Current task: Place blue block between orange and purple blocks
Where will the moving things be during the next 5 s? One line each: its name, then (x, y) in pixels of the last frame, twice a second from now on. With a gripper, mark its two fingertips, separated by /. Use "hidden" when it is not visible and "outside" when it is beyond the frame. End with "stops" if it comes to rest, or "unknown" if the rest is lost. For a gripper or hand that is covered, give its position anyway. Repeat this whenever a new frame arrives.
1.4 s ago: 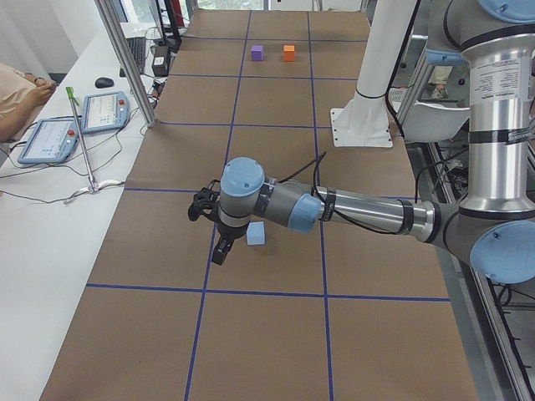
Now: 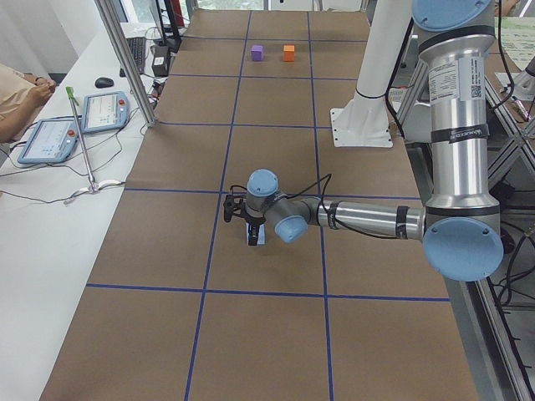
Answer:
light blue block: (256, 233) (256, 234) (256, 235) (254, 229) (250, 215) (241, 174) (241, 136) (250, 123) (258, 124) stops
robot's left gripper: (251, 242)/(253, 219) (254, 244)/(256, 222) (254, 245)/(256, 224) (253, 244)/(255, 228) (249, 226)/(252, 214) (234, 183)/(237, 172) (239, 139)/(241, 130) (249, 126)/(251, 119) (256, 127)/(258, 117) (243, 121)/(247, 109) (208, 134)/(218, 121)
robot's right gripper: (282, 5)/outside (282, 5)/outside (282, 5)/outside (282, 5)/outside (282, 5)/outside (282, 6)/outside (282, 6)/outside (281, 6)/outside (281, 5)/outside (274, 3)/outside (269, 3)/outside

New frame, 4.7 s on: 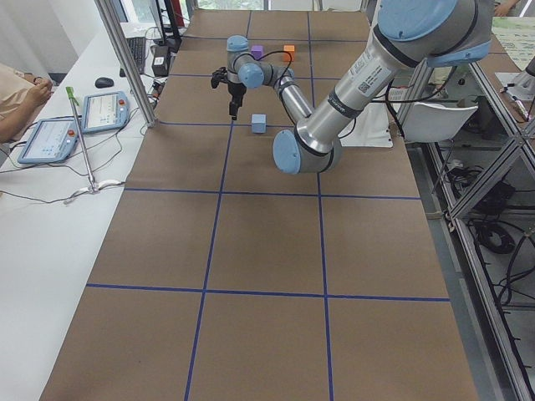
light blue block: (258, 124) (258, 124) (258, 124) (258, 124) (258, 124) (258, 124) (258, 124) (259, 123) (257, 110) (252, 83) (247, 57)
robot's left gripper: (234, 121)/(240, 109) (196, 147)/(209, 133) (193, 208)/(204, 190) (205, 267)/(218, 242) (220, 287)/(231, 259) (222, 288)/(233, 260) (221, 286)/(233, 258) (221, 286)/(233, 258) (221, 286)/(233, 258) (225, 289)/(235, 261) (229, 293)/(238, 265)
robot's right gripper: (270, 2)/outside (268, 3)/outside (255, 10)/(248, 8) (249, 40)/(244, 37) (252, 85)/(249, 77) (251, 111)/(249, 100) (254, 121)/(253, 109) (256, 126)/(256, 114) (256, 125)/(255, 117) (254, 102)/(252, 96) (246, 59)/(245, 54)

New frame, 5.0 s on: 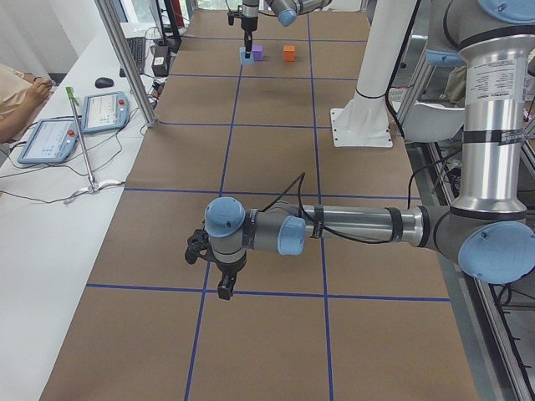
light blue block: (247, 56) (258, 47) (269, 38) (272, 44) (274, 52) stops
robot's right gripper: (246, 58)/(245, 53) (261, 41)/(260, 37) (270, 40)/(270, 36) (272, 48)/(272, 44) (273, 55)/(273, 50) (273, 56)/(273, 50) (271, 46)/(271, 39) (271, 19)/(269, 12) (278, 8)/(275, 1) stops

